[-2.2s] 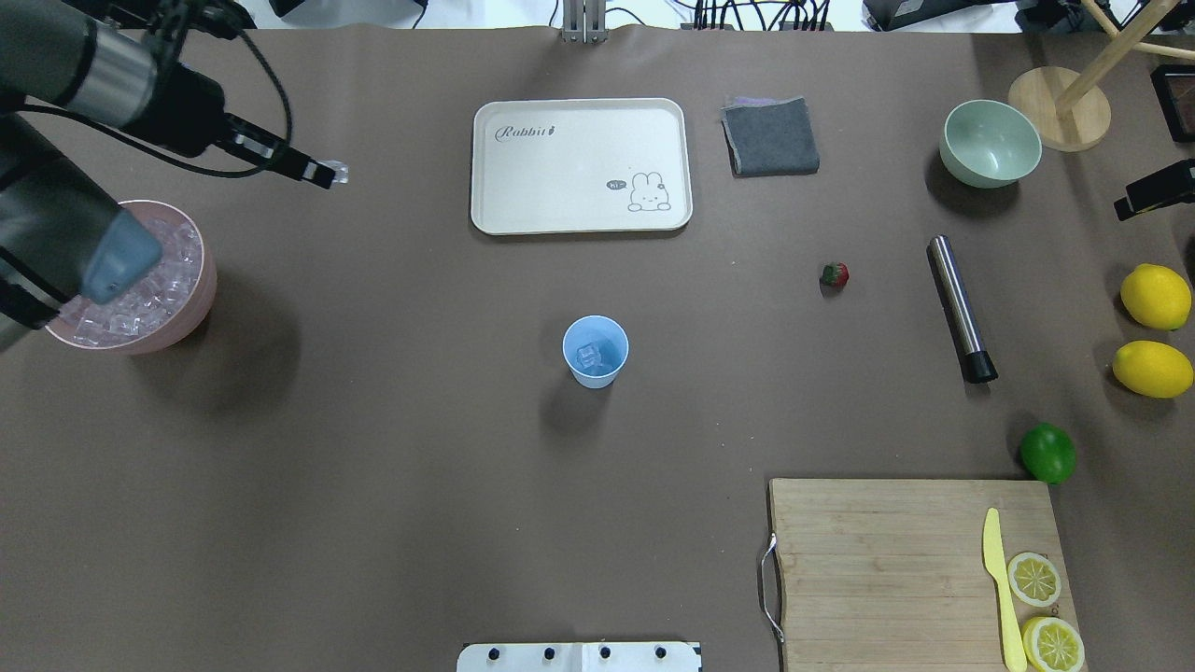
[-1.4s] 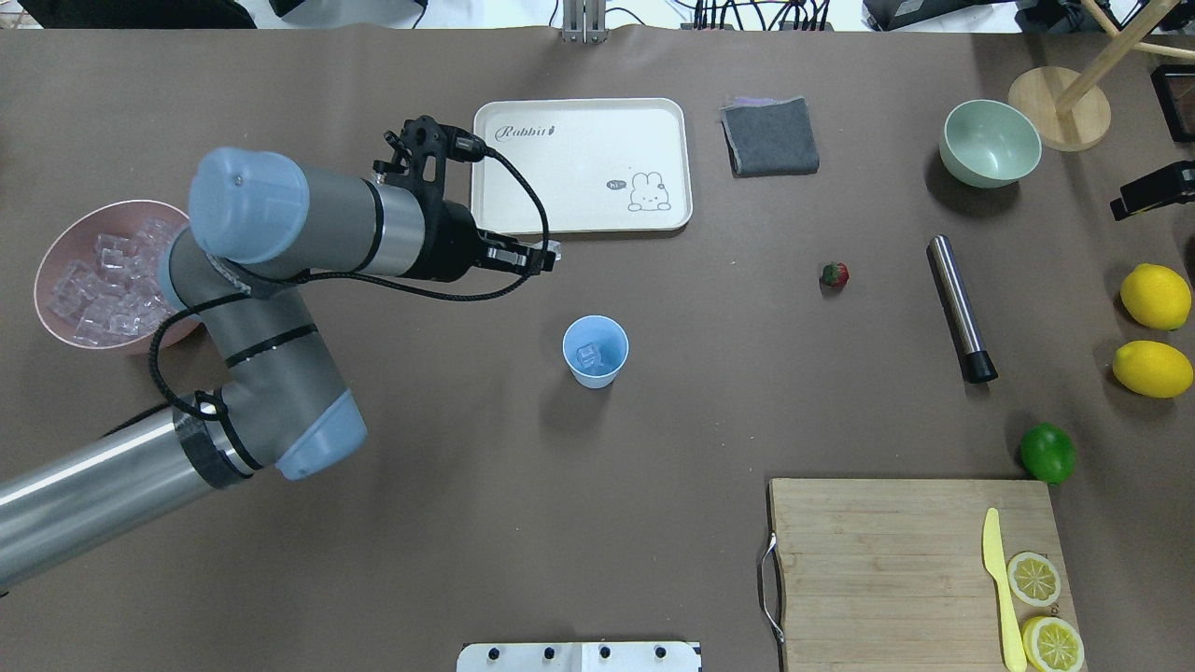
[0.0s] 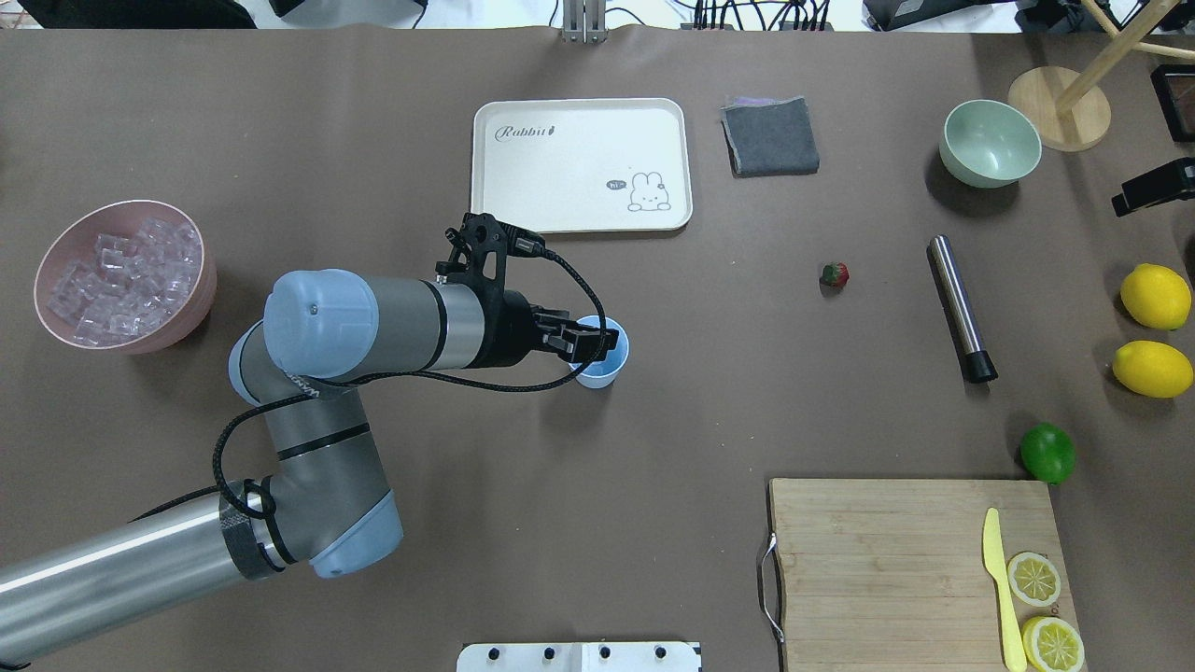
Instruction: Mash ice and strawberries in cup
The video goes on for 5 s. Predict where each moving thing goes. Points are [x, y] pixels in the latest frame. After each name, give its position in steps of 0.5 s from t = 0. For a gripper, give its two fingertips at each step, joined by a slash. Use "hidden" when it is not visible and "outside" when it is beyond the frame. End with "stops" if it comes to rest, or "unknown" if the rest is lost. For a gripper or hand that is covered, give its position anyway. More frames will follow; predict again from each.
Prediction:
robot's left gripper: [579, 322]/[613, 336] [543, 276]/[599, 297] [406, 174]/[460, 192] [175, 87]/[223, 116] outside/[4, 97] outside outside outside outside outside outside
robot's right gripper: [1119, 206]/outside [1113, 198]/[1192, 180] [1099, 197]/[1177, 177] [1086, 197]/[1162, 177] [1089, 199]/[1166, 180] [1071, 180]/[1148, 159] [992, 148]/[1068, 131] [895, 162]/[969, 151] [842, 203]/[912, 198] [817, 238]/[884, 233] [806, 263]/[871, 257]

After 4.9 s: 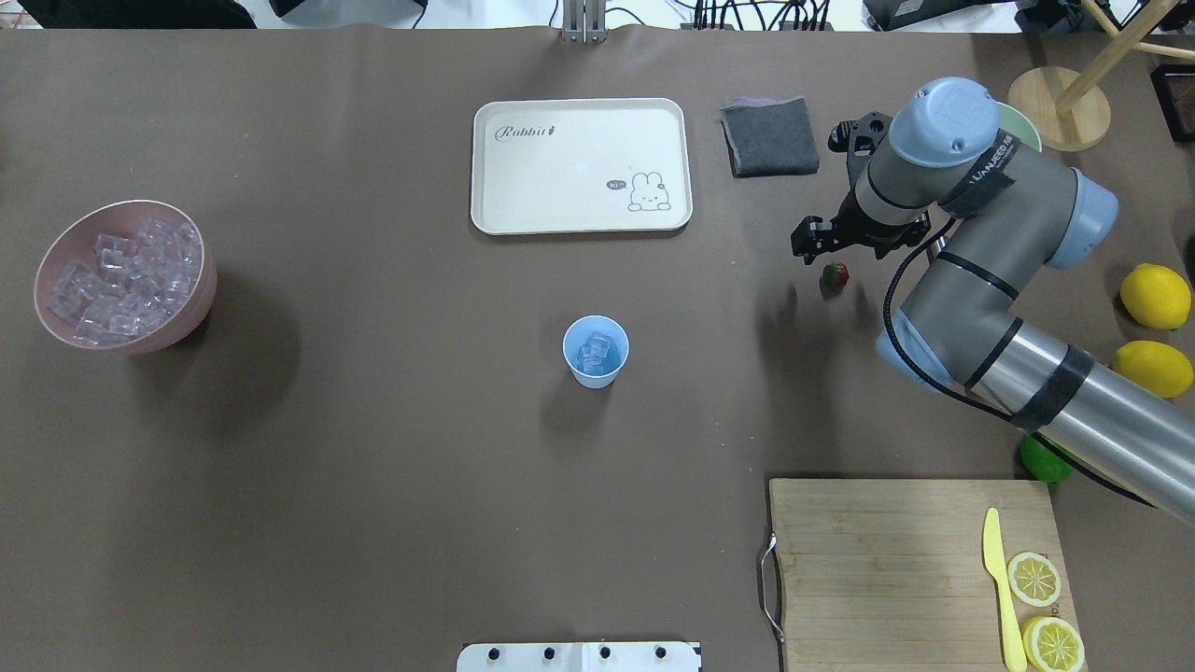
red strawberry: [835, 276] [835, 276] [835, 276] [835, 275] [834, 242] [816, 187] [761, 173] [674, 229] hidden hidden hidden
robot's right gripper: [808, 258]/[873, 253] [807, 270]/[865, 264] [811, 274]/[861, 268] [820, 274]/[848, 271] [823, 247]/[846, 245] [801, 186]/[826, 184] [742, 168]/[767, 164] [657, 222]/[682, 215] [596, 297]/[621, 287] [586, 331]/[610, 320] [586, 333]/[611, 323]

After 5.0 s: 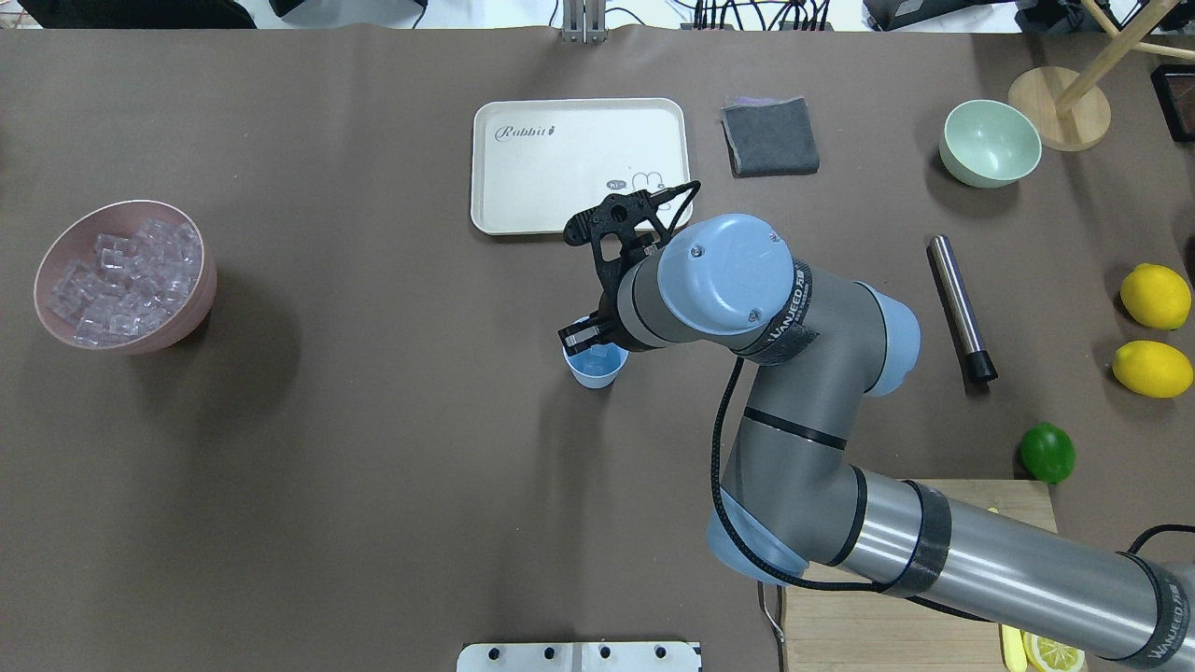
steel muddler with black tip: [962, 310] [962, 310] [962, 310] [962, 310] [962, 310] [962, 310] [962, 310] [962, 310] [963, 309] [970, 301] [964, 265]
robot's right gripper: [586, 333]/[611, 322] [569, 330]/[633, 302] [633, 266]/[700, 245] [773, 185]/[841, 172] [884, 155]/[954, 142] [927, 191]/[995, 179] [923, 236]/[989, 224] [923, 256]/[986, 243] [922, 261]/[978, 249] [936, 253]/[957, 248] [930, 235]/[949, 231]

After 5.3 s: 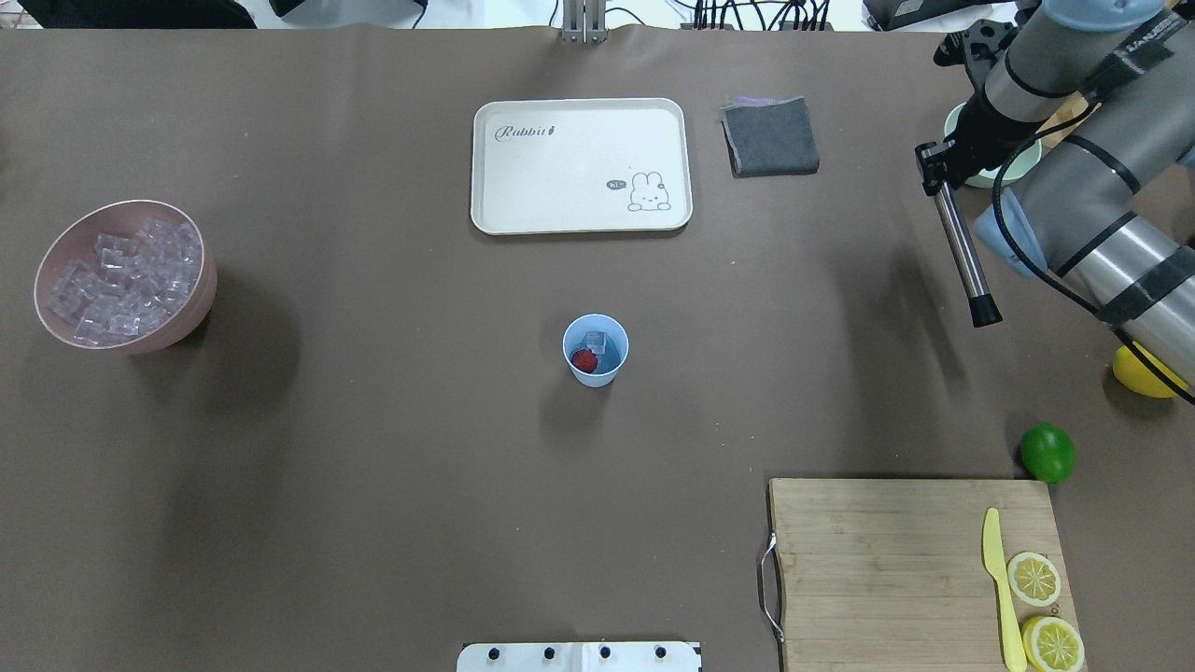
steel muddler with black tip: [960, 245] [933, 167] [894, 86] [796, 69] [686, 97] [637, 134] [629, 176] [622, 218] [612, 259] [606, 284] [601, 298]
robot's right gripper: [927, 192]/[946, 188] [904, 94]/[925, 90] outside outside outside [632, 44]/[659, 45] [613, 106]/[641, 106] [607, 161]/[635, 160] [598, 210]/[626, 208] [593, 241]/[621, 238] [588, 256]/[616, 252]

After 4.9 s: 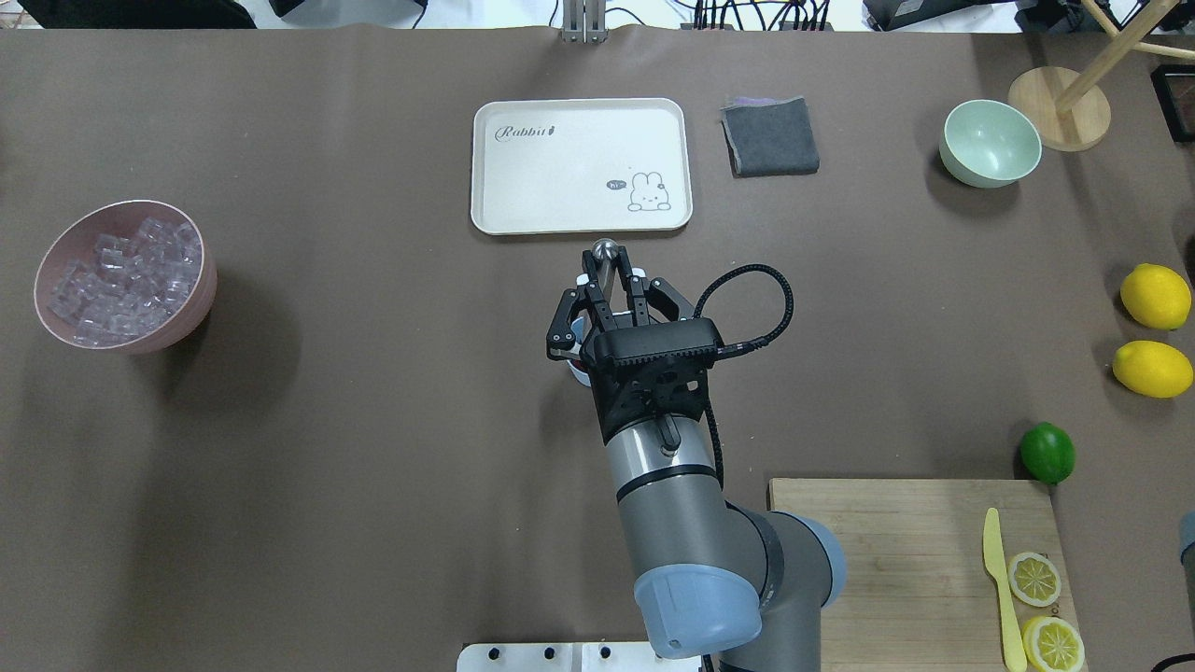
steel muddler with black tip: [601, 297] [600, 300] [600, 304] [600, 286] [604, 263] [601, 271] [601, 279] [604, 290] [603, 297] [628, 247] [734, 202]
robot's right gripper: [588, 254]/[616, 250] [589, 259]/[616, 256] [587, 263]/[613, 260] [584, 238]/[612, 234] [590, 212]/[618, 207] [587, 225]/[615, 220] [588, 234]/[615, 229] [591, 249]/[617, 243] [589, 256]/[615, 250] [610, 195]/[636, 189] [706, 94]/[730, 89]

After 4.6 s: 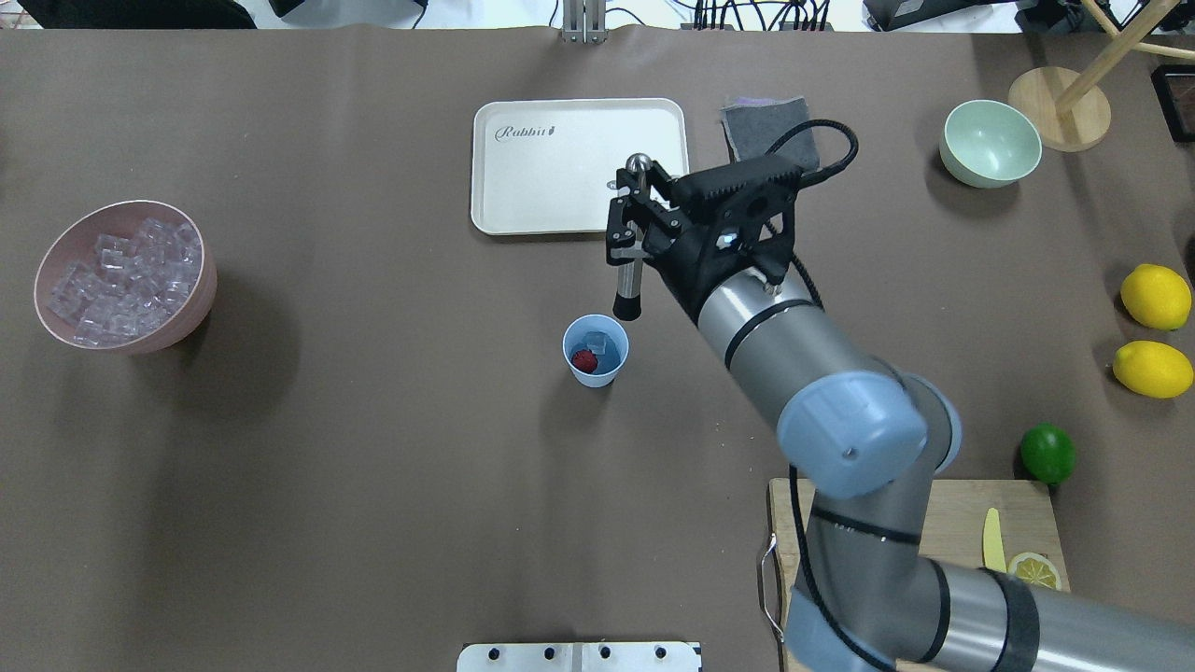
steel muddler with black tip: [633, 237] [756, 194] [880, 152] [947, 180] [966, 234] [975, 279] [980, 293] [974, 291] [968, 296] [961, 302] [956, 308]
robot's right gripper: [622, 174]/[648, 168] [733, 81]/[756, 77] [886, 58]/[906, 57] [947, 102]/[966, 104] [953, 169]/[972, 172] [950, 226]/[968, 225] [956, 240]/[974, 238] [948, 234]/[967, 233] [942, 240]/[961, 239] [940, 244]/[960, 242] [940, 236]/[977, 232]

